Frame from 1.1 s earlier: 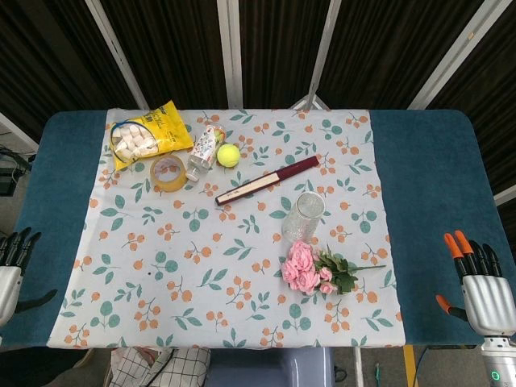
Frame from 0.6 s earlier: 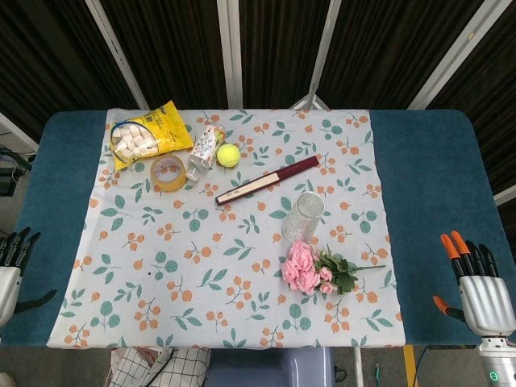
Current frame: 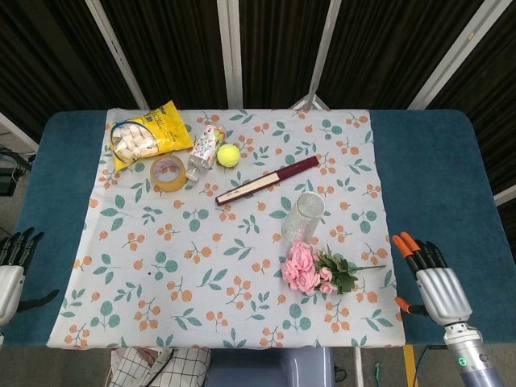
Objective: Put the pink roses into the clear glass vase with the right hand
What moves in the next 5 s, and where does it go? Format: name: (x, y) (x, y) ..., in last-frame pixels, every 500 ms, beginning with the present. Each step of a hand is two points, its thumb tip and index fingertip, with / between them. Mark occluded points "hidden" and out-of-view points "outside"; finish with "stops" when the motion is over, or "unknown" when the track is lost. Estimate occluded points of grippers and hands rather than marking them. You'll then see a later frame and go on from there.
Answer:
pink rose bouquet: (319, 269) (319, 269) (319, 267) (333, 252) (388, 205) (441, 144) (381, 137) (352, 142) (348, 158) (343, 172) (333, 175)
left robot hand: (58, 291)/(43, 234) (57, 293)/(44, 235) (59, 294)/(47, 235) (59, 294)/(47, 235) (59, 294)/(48, 236) (62, 294)/(51, 236) stops
right robot hand: (397, 298)/(394, 237) (355, 287)/(347, 231) (338, 287)/(330, 242) (349, 268)/(345, 244) (389, 223)/(391, 202) (410, 162)/(421, 149) (353, 153)/(364, 141) (328, 159)/(339, 145) (326, 173)/(337, 159) (322, 187)/(333, 173) (314, 193)/(325, 179)

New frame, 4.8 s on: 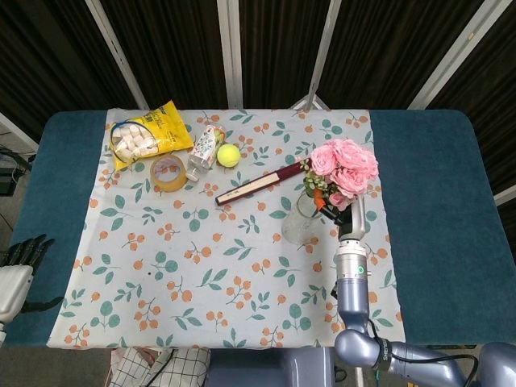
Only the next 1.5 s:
pink rose bouquet: (338, 177) (325, 174) (317, 172) (317, 172)
right robot hand: (317, 192)/(328, 178) (309, 194)/(321, 181) (297, 205)/(326, 175) (306, 227)/(338, 182)

